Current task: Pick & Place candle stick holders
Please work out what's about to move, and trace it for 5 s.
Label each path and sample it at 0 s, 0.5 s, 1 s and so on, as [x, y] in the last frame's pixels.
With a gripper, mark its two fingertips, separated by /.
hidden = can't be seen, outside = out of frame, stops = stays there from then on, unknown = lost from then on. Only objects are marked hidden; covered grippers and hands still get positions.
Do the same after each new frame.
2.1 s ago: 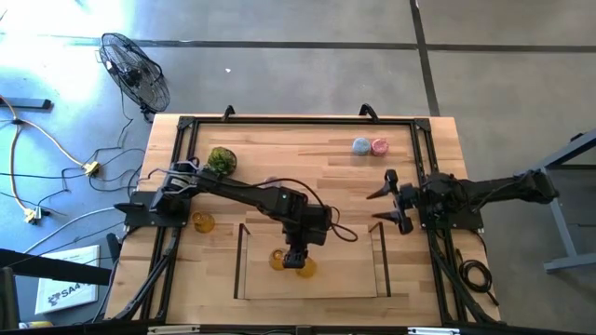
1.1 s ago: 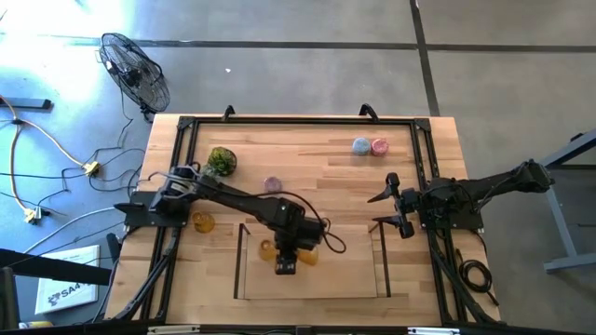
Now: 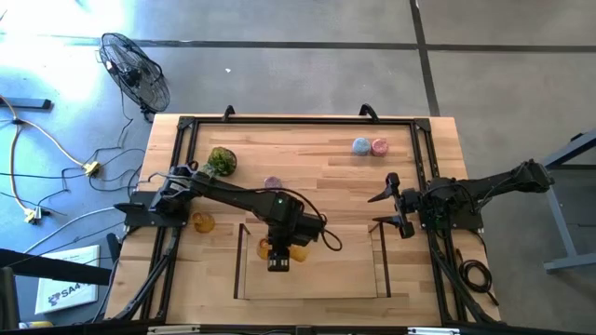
amber glass candle holder: [298, 251] [290, 254] [283, 257] stops
robot's left gripper: [278, 249]/[278, 260] [274, 249]/[272, 259] [274, 248]/[273, 259] [281, 249]/[280, 260] [282, 249]/[280, 260] [283, 253]/[282, 263] [287, 257]/[285, 268] [287, 258]/[285, 268] [294, 262]/[292, 273] [319, 253]/[315, 265] [319, 185]/[317, 199]
robot's right gripper: [372, 220]/[367, 203] [372, 219]/[367, 203] [371, 218]/[368, 205] [372, 219]/[368, 205] [372, 219]/[368, 206] [372, 219]/[368, 206] [372, 219]/[368, 206] [372, 219]/[368, 206] [372, 219]/[368, 206] [372, 219]/[368, 205] [378, 190]/[380, 175]

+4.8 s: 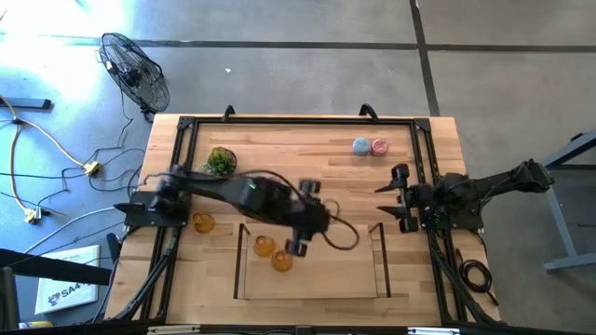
robot's left gripper: [323, 211]/[321, 225] [306, 154]/[304, 167] [294, 148]/[289, 155] [297, 146]/[292, 153] [293, 146]/[288, 154] [284, 149]/[278, 157] [283, 158]/[277, 165] stops
robot's right gripper: [377, 207]/[375, 192] [384, 148]/[392, 134] [383, 139]/[391, 125] [377, 162]/[380, 144] [366, 155]/[375, 126] [383, 134]/[392, 112] [384, 147]/[388, 127] [379, 156]/[381, 136] [379, 158]/[382, 140] [378, 162]/[381, 146] [380, 163]/[382, 151]

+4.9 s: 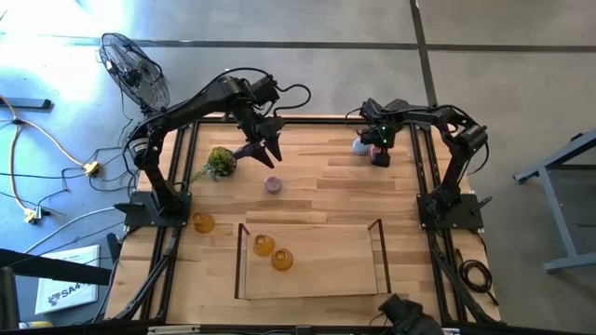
pink glass candle holder: [379, 149] [377, 156] [367, 175] [358, 193] hidden hidden [343, 248] [342, 250] hidden hidden hidden
robot's left gripper: [281, 161]/[274, 167] [281, 161]/[274, 168] [281, 161]/[274, 168] [281, 161]/[274, 168] [280, 164]/[272, 169] [272, 175]/[263, 182] [271, 178]/[261, 184] stops
robot's right gripper: [379, 163]/[382, 150] [380, 169]/[382, 157] [371, 175]/[372, 165] [362, 201]/[356, 188] [354, 234]/[347, 217] [353, 253]/[347, 236] [348, 260]/[342, 241] [347, 260]/[341, 241] [342, 258]/[337, 238] [342, 258]/[338, 238] [336, 260]/[329, 238]

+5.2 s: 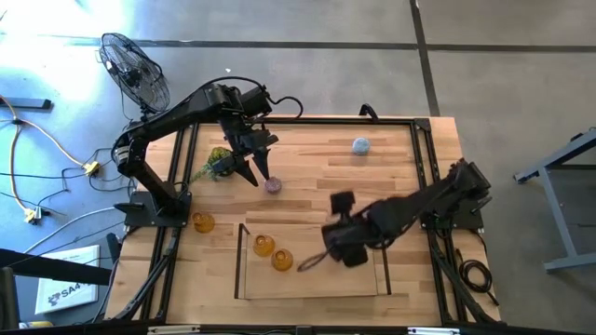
robot's left gripper: [268, 180]/[258, 186] [265, 179]/[257, 185] [264, 174]/[257, 182] [265, 175]/[259, 182] [265, 175]/[259, 182] [265, 175]/[259, 182] [264, 173]/[258, 181] [265, 173]/[258, 181] [262, 175]/[256, 182] [257, 184]/[250, 190] [256, 185]/[249, 191]
robot's right gripper: [337, 237]/[333, 214] [339, 169]/[345, 147] [326, 165]/[331, 143] [314, 168]/[316, 145] [320, 168]/[323, 139] [309, 162]/[314, 135] [351, 113]/[369, 99] [349, 122]/[367, 109] [340, 133]/[356, 119] [343, 132]/[359, 118] [359, 140]/[377, 131]

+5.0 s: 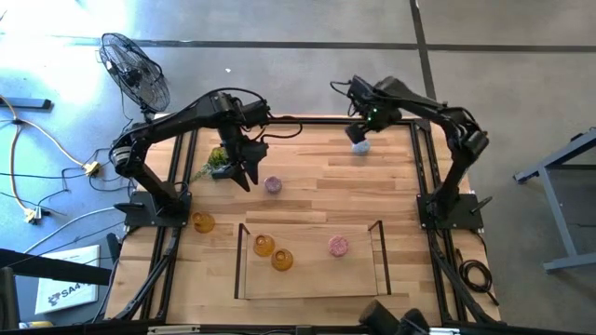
blue glass candle holder: [361, 146] [361, 146] [361, 146] [361, 146] [361, 146] [361, 146] [361, 146] [361, 146] [332, 158] [295, 185] [280, 215]
robot's right gripper: [359, 140]/[377, 131] [363, 145]/[381, 137] [352, 144]/[371, 138] [348, 143]/[367, 138] [351, 141]/[370, 138] [350, 145]/[368, 142] [352, 151]/[370, 148] [351, 150]/[364, 148] [327, 152]/[336, 148] [325, 165]/[328, 159] [334, 175]/[337, 167]

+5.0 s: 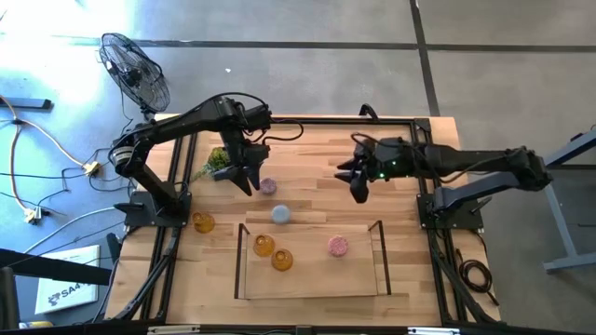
robot's left gripper: [258, 190]/[251, 195] [262, 187]/[255, 193] [271, 181]/[265, 188] [279, 159]/[279, 169] [279, 146]/[279, 158] [273, 151]/[272, 162] [269, 148]/[269, 166] [265, 144]/[263, 168] [268, 145]/[262, 166] [271, 161]/[266, 179] [272, 175]/[265, 193]
robot's right gripper: [334, 175]/[337, 167] [340, 180]/[343, 172] [341, 180]/[344, 171] [344, 179]/[346, 170] [344, 182]/[347, 174] stops

